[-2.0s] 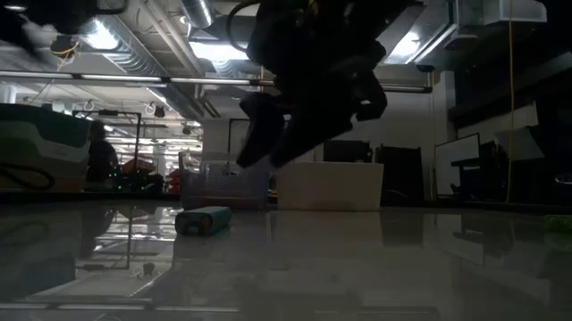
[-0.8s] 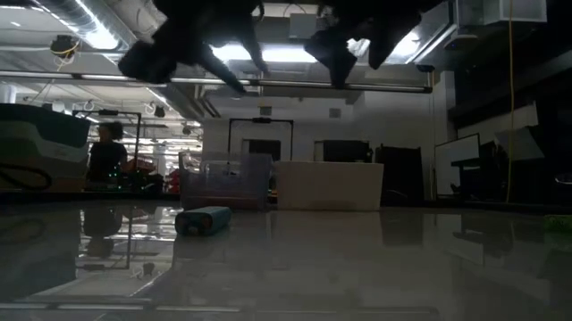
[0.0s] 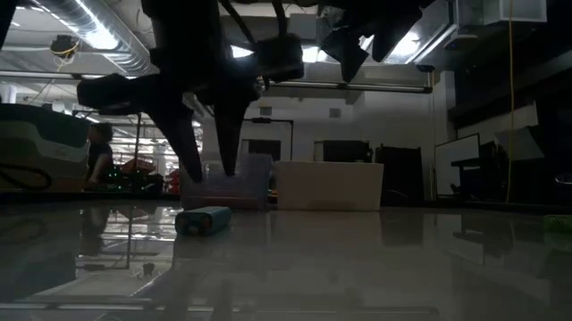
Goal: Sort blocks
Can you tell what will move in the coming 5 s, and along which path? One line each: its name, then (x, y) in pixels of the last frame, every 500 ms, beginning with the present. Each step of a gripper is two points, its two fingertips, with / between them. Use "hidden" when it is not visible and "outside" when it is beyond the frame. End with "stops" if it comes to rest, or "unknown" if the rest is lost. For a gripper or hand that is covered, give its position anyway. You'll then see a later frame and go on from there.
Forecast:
teal block: (203, 220) (199, 217) (195, 216) (191, 215) hidden hidden hidden hidden hidden hidden hidden
robot's left gripper: (202, 181)/(227, 176) (195, 222)/(222, 219) (192, 221)/(219, 218) (202, 228)/(211, 227) (197, 164)/(205, 162) outside outside outside outside outside outside
robot's right gripper: (378, 57)/(349, 77) (380, 51)/(348, 73) (380, 51)/(349, 73) (384, 52)/(352, 74) (393, 53)/(360, 76) (404, 54)/(378, 81) (395, 55)/(378, 83) (406, 56)/(405, 78) (495, 56)/(480, 72) outside/(555, 160) outside/(568, 189)

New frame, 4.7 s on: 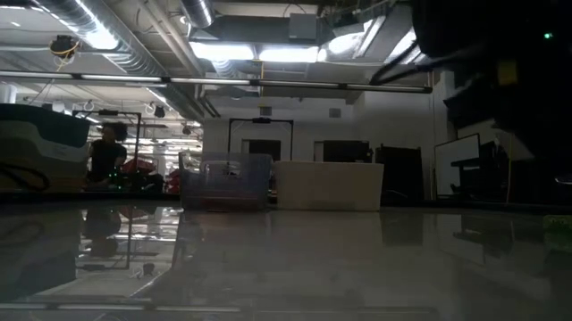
green block: (559, 224) (559, 224) (559, 224) (559, 224) (554, 223) (455, 191) (294, 96) (308, 135) hidden hidden hidden
robot's left gripper: outside outside outside outside outside outside outside (148, 7)/outside (143, 48)/(136, 34) (147, 68)/(142, 56) (146, 67)/(141, 55)
robot's right gripper: outside/(566, 175) outside outside/(539, 196) outside/(558, 229) outside/(569, 243) (457, 206)/(450, 210) (285, 87)/(288, 94) (300, 125)/(306, 128) (314, 120)/(325, 127) (407, 63)/(413, 78) outside

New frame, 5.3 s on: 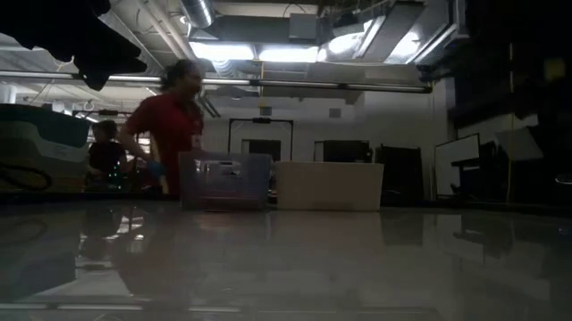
robot's left gripper: (146, 67)/(141, 55) (146, 68)/(141, 54) (146, 68)/(141, 54) (146, 68)/(142, 55) (146, 68)/(142, 55) (146, 68)/(142, 55) (146, 68)/(141, 55) (143, 76)/(139, 64) (135, 78)/(126, 66) (149, 88)/(142, 78) (156, 88)/(150, 80)
robot's right gripper: outside outside outside outside outside (419, 148)/(423, 161) (278, 75)/(284, 87) (226, 101)/(236, 114) (203, 44)/(210, 64) (272, 11)/(278, 39) (512, 38)/(514, 68)

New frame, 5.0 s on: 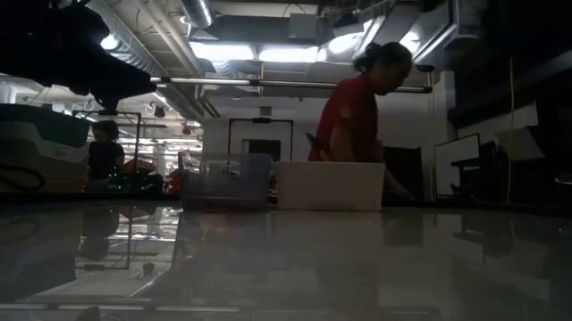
pink block: hidden hidden hidden hidden hidden hidden (529, 182) (274, 89) (271, 98) (237, 157) (218, 193)
robot's left gripper: (156, 88)/(150, 80) (155, 99)/(150, 92) (154, 100)/(149, 93) (153, 105)/(147, 99) (157, 108)/(152, 101) (160, 97)/(154, 90) (158, 105)/(153, 98) (162, 83)/(156, 77) (154, 55)/(148, 49) (154, 83)/(148, 77) (154, 83)/(148, 77)
robot's right gripper: (512, 38)/(514, 68) outside outside outside outside outside (517, 186)/(534, 206) (275, 74)/(280, 89) (275, 82)/(279, 93) (226, 89)/(234, 100) (225, 92)/(242, 109)

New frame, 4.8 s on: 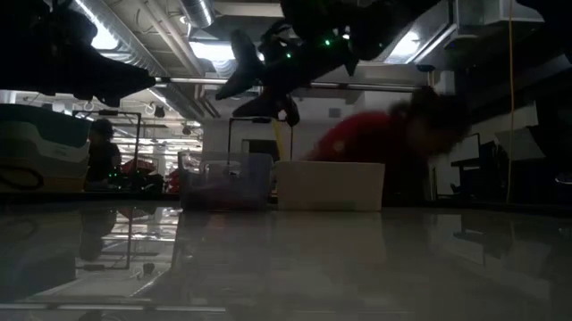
robot's right gripper: (220, 95)/(236, 110) (276, 55)/(289, 71) (397, 63)/(404, 65) (427, 71)/(408, 93) (442, 103)/(424, 114) (469, 138)/(447, 145) (467, 94)/(447, 106) (470, 71)/(450, 86) stops

